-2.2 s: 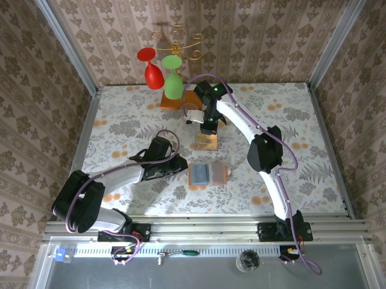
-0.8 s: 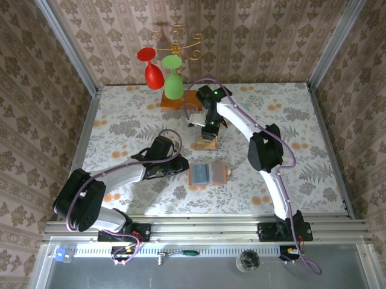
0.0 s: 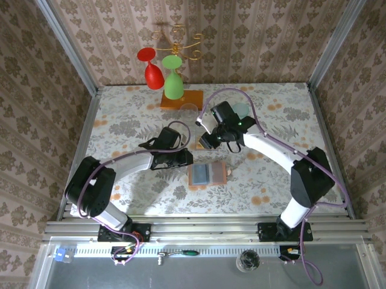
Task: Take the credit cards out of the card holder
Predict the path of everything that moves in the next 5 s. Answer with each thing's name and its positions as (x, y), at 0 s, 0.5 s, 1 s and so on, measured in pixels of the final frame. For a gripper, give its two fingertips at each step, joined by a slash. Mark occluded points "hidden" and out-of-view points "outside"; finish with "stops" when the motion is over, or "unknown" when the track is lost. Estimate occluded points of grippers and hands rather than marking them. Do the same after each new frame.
robot's left gripper: (190, 162)/(192, 161) (189, 162)/(191, 161) (187, 166)/(189, 166) (188, 173)/(190, 172) (189, 172)/(191, 172) (190, 169)/(192, 169) (187, 171)/(189, 171) (187, 173)/(187, 173) stops
robot's right gripper: (201, 141)/(205, 138) (205, 158)/(210, 155) (208, 166)/(213, 165) (209, 173)/(215, 172) (205, 174)/(212, 175) (203, 175)/(209, 176) (199, 173)/(205, 175) (201, 174)/(208, 175) (200, 170)/(205, 171) (196, 172)/(201, 173) (199, 173)/(204, 174)

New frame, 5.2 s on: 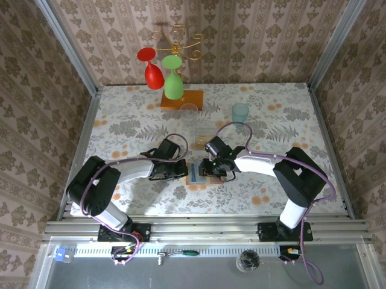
robot's left gripper: (187, 174)/(187, 174) (186, 174)/(186, 173) (191, 170)/(195, 168) (194, 170)/(197, 169) (197, 170)/(199, 169) (204, 166)/(208, 165) (211, 167)/(216, 165) (214, 169)/(218, 168) (203, 165)/(207, 163) (188, 167)/(190, 166) (186, 168)/(188, 167)
robot's right gripper: (201, 173)/(206, 174) (202, 173)/(207, 174) (202, 173)/(207, 174) (202, 174)/(207, 174) (203, 174)/(208, 174) (212, 169)/(217, 170) (223, 167)/(227, 167) (222, 165)/(227, 165) (215, 165)/(219, 166) (205, 163)/(209, 164) (203, 165)/(206, 166)

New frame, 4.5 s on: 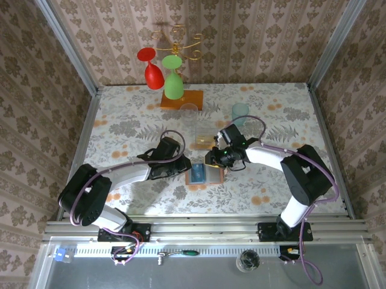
robot's left gripper: (188, 167)/(190, 166) (186, 168)/(188, 167) (185, 168)/(187, 167) (186, 170)/(188, 169) (189, 169)/(190, 168) (192, 170)/(192, 170) (192, 170)/(192, 170) (192, 170)/(192, 170) (191, 170)/(192, 170) (194, 169)/(194, 169) (196, 171)/(196, 171)
robot's right gripper: (205, 163)/(209, 164) (203, 165)/(206, 166) (204, 167)/(207, 167) (204, 165)/(208, 166) (201, 165)/(205, 166) (201, 168)/(204, 168) (201, 171)/(204, 171) (201, 171)/(205, 172) (205, 172)/(209, 173) stops

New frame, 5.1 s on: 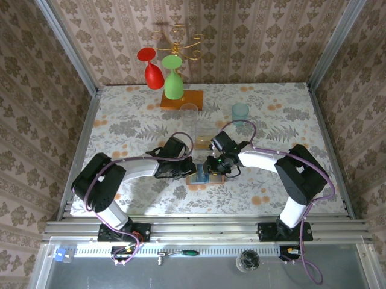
blue credit card: (203, 173) (203, 173) (203, 173) (203, 173) (203, 173) (203, 173) (203, 173) (207, 172) (212, 173) (215, 163) (217, 154)
robot's left gripper: (195, 172)/(196, 171) (195, 172)/(195, 172) (195, 172)/(195, 172) (195, 171)/(196, 171) (195, 171)/(196, 171) (196, 172)/(196, 172) (195, 172)/(196, 171) (196, 172)/(196, 172) (196, 171)/(196, 171) (190, 167)/(190, 167) (182, 167)/(182, 167)
robot's right gripper: (205, 172)/(209, 172) (205, 171)/(209, 171) (204, 171)/(208, 171) (207, 168)/(210, 169) (207, 172)/(210, 173) (205, 172)/(208, 173) (205, 172)/(207, 172) (210, 171)/(211, 171) (216, 171)/(216, 171) (217, 161)/(217, 161) (219, 151)/(219, 151)

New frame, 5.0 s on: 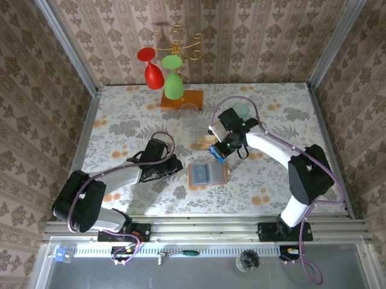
blue credit card: (217, 154) (214, 142) (206, 129) (206, 128) (205, 128) (206, 129) (206, 131) stops
robot's left gripper: (182, 167)/(182, 167) (177, 168)/(177, 168) (174, 169)/(175, 169) (174, 169)/(174, 169) (173, 170)/(173, 169) (172, 169)/(173, 168) (171, 168)/(172, 168) (171, 167)/(172, 167) stops
robot's right gripper: (219, 152)/(219, 152) (216, 140)/(216, 140) (208, 127)/(208, 127) (206, 122)/(206, 122) (208, 127)/(208, 127) (208, 130)/(208, 130) (207, 134)/(207, 132) (207, 129)/(208, 125) (207, 122)/(207, 121) (209, 128)/(210, 126) (210, 125)/(211, 122)

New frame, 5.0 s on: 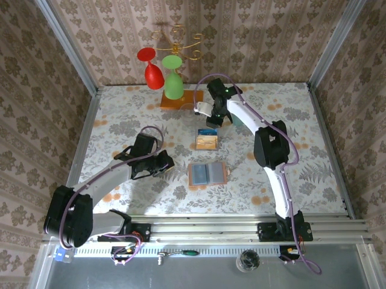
robot's left gripper: (173, 165)/(174, 164) (178, 166)/(178, 165) (185, 168)/(186, 167) (190, 168)/(190, 168) (191, 171)/(191, 171) (191, 172)/(191, 172) stops
robot's right gripper: (210, 125)/(211, 122) (211, 127)/(214, 124) (214, 141)/(218, 140) (210, 159)/(214, 159) (204, 171)/(208, 172) (201, 173)/(206, 174) (200, 174)/(206, 174) (197, 172)/(203, 172) (198, 173)/(204, 174) (202, 172)/(208, 172) (204, 173)/(210, 173)

